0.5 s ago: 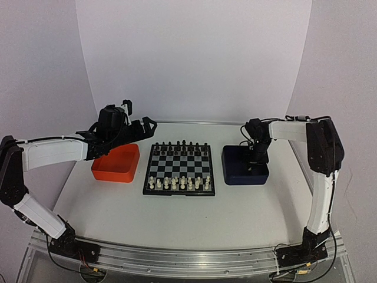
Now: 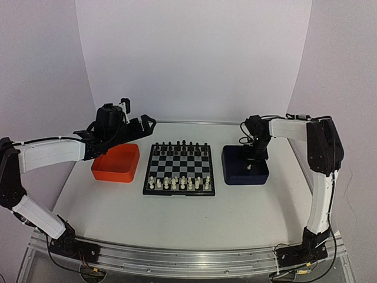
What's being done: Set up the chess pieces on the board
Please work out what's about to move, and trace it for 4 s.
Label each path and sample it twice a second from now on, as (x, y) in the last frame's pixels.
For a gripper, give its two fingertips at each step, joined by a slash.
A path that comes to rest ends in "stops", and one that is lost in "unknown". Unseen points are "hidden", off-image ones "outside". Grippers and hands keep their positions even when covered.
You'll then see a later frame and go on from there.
white chess pawn: (249, 167) (214, 169) (178, 172) (160, 173) (160, 176) (161, 178) stops
robot's left gripper: (135, 130)/(155, 123) (133, 135)/(152, 128) (129, 136)/(148, 129) (128, 137)/(148, 130) (128, 136)/(148, 130) (128, 136)/(148, 130) (128, 136)/(148, 130) (129, 136)/(149, 130) (130, 131)/(149, 125)
robot's right gripper: (250, 163)/(250, 163) (214, 137)/(215, 137) (166, 164)/(166, 163) (161, 170)/(161, 170) (161, 174)/(162, 174) (161, 175)/(161, 175) (159, 178)/(161, 176) (153, 170)/(160, 164) (196, 136)/(215, 129)

